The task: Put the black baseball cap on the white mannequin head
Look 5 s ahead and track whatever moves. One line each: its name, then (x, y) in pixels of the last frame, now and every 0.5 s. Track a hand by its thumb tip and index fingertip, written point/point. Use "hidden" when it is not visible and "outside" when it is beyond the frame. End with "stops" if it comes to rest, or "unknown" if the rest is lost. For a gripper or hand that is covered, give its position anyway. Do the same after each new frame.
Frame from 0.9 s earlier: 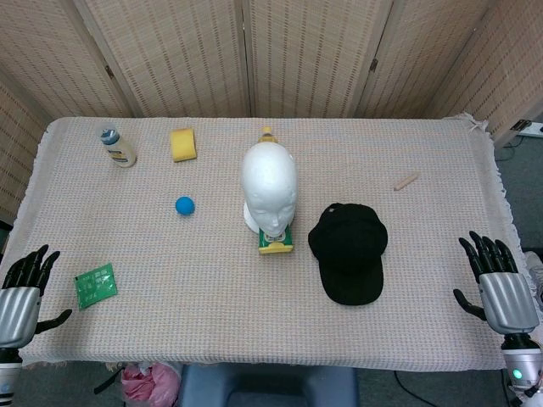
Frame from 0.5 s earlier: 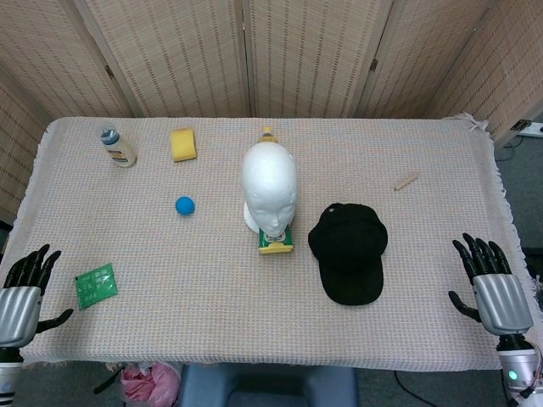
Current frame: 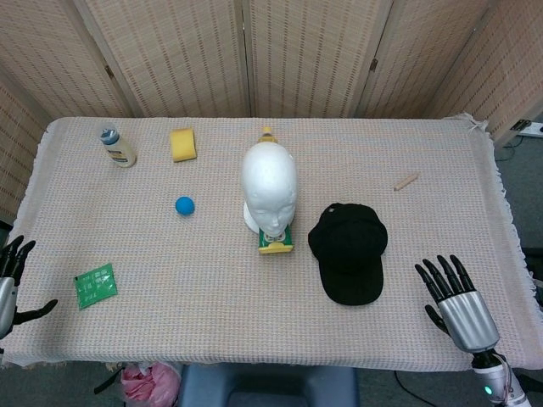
black baseball cap: (349, 252) (349, 252) (349, 252) (349, 252) (349, 252) (347, 245) (350, 226) (366, 198) (357, 167) (310, 131) (282, 139)
left robot hand: (57, 301)/(34, 242) (46, 292)/(19, 233) (34, 287)/(1, 231) (24, 284)/(0, 231) (18, 284)/(0, 231) (14, 285)/(0, 231) (12, 286)/(0, 232) (14, 286)/(0, 232) (15, 286)/(0, 233) (12, 286)/(0, 232) (9, 286)/(0, 233)
right robot hand: (427, 306)/(416, 265) (400, 321)/(381, 295) (385, 312)/(370, 293) (372, 304)/(361, 288) (364, 298)/(352, 280) (364, 286)/(355, 275) (374, 265)/(369, 257) (396, 237)/(393, 231) (394, 215)/(390, 208) (342, 184)/(335, 178) (301, 193)/(292, 186)

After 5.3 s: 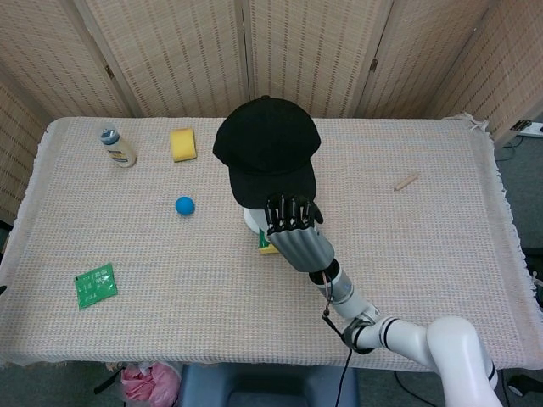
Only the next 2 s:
black baseball cap: (268, 151) (269, 172) (270, 182) (272, 191) (272, 193)
right robot hand: (280, 205)/(270, 198) (276, 222)/(266, 217) (279, 231)/(270, 225) (281, 237)/(265, 217) (343, 250)/(325, 221)

